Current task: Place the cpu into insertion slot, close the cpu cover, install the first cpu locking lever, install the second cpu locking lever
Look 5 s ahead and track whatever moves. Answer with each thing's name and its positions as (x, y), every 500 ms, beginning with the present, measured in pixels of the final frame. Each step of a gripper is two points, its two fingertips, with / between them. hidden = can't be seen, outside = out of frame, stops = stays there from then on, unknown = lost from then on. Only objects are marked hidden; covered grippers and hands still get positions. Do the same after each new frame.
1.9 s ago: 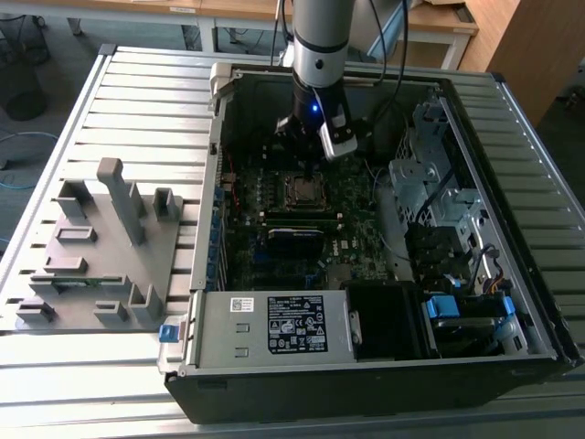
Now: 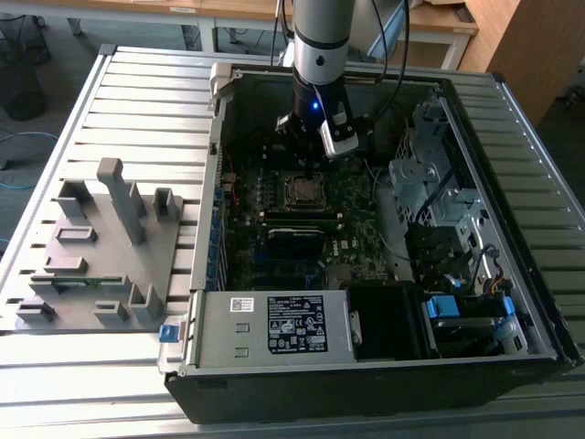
black robot gripper: (309, 177)/(309, 174) (309, 177)/(309, 173) (309, 177)/(309, 173) (309, 177)/(309, 173) (309, 177)/(309, 173) (309, 175)/(309, 171) (309, 174)/(309, 170) (309, 178)/(309, 174) (309, 182)/(309, 178) (310, 186)/(310, 182) (310, 190)/(310, 187)

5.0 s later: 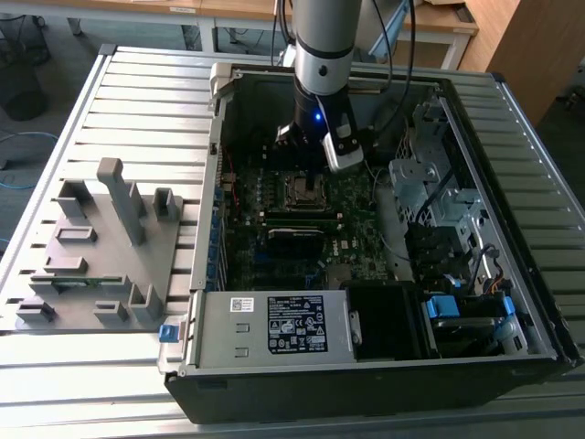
black robot gripper: (310, 190)/(310, 187) (310, 193)/(310, 189) (308, 195)/(308, 191) (305, 196)/(305, 192) (301, 196)/(301, 193) (299, 199)/(299, 195) (298, 202)/(298, 198) (296, 204)/(296, 200) (294, 205)/(294, 201) stops

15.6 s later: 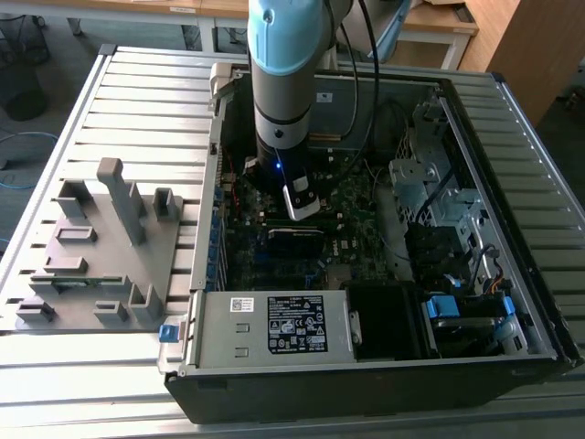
black robot gripper: (280, 221)/(280, 218) (280, 219)/(280, 216) (280, 216)/(280, 212) (280, 211)/(280, 208) (281, 210)/(281, 207) (284, 210)/(284, 207) (292, 208)/(292, 204) (297, 204)/(297, 200) (298, 196)/(298, 193) (300, 191)/(300, 187) (301, 190)/(301, 186)

